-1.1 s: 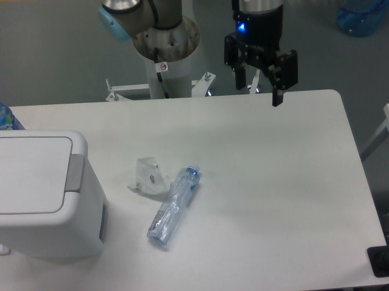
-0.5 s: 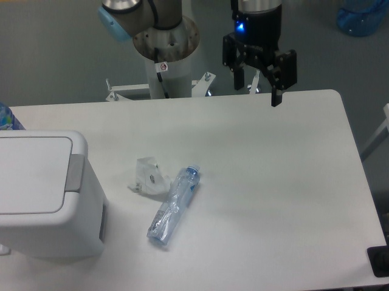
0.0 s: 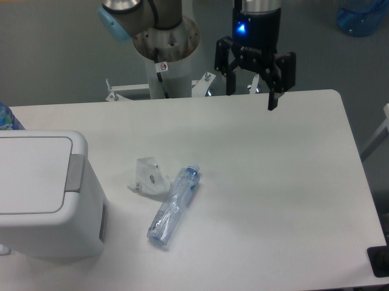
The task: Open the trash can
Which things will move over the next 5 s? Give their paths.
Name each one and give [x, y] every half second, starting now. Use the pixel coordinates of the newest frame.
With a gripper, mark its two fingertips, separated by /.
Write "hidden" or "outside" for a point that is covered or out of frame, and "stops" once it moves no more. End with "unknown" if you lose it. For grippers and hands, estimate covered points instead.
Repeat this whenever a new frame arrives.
gripper: [270, 107]/[233, 94] [266, 112]/[220, 105] [239, 136]/[190, 129] [205, 159]/[157, 149] [184, 168]/[136, 157] [164, 177]/[116, 165] [151, 186]/[104, 173] [138, 191]/[93, 177] [129, 192]/[84, 177] [125, 193]/[81, 178] [126, 194]/[81, 179]

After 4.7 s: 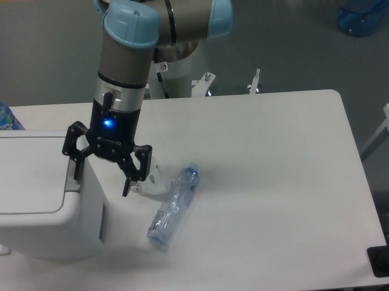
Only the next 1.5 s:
gripper: [125, 193]/[81, 178] [126, 194]/[82, 179] [124, 193]/[79, 177] [176, 187]/[131, 179]

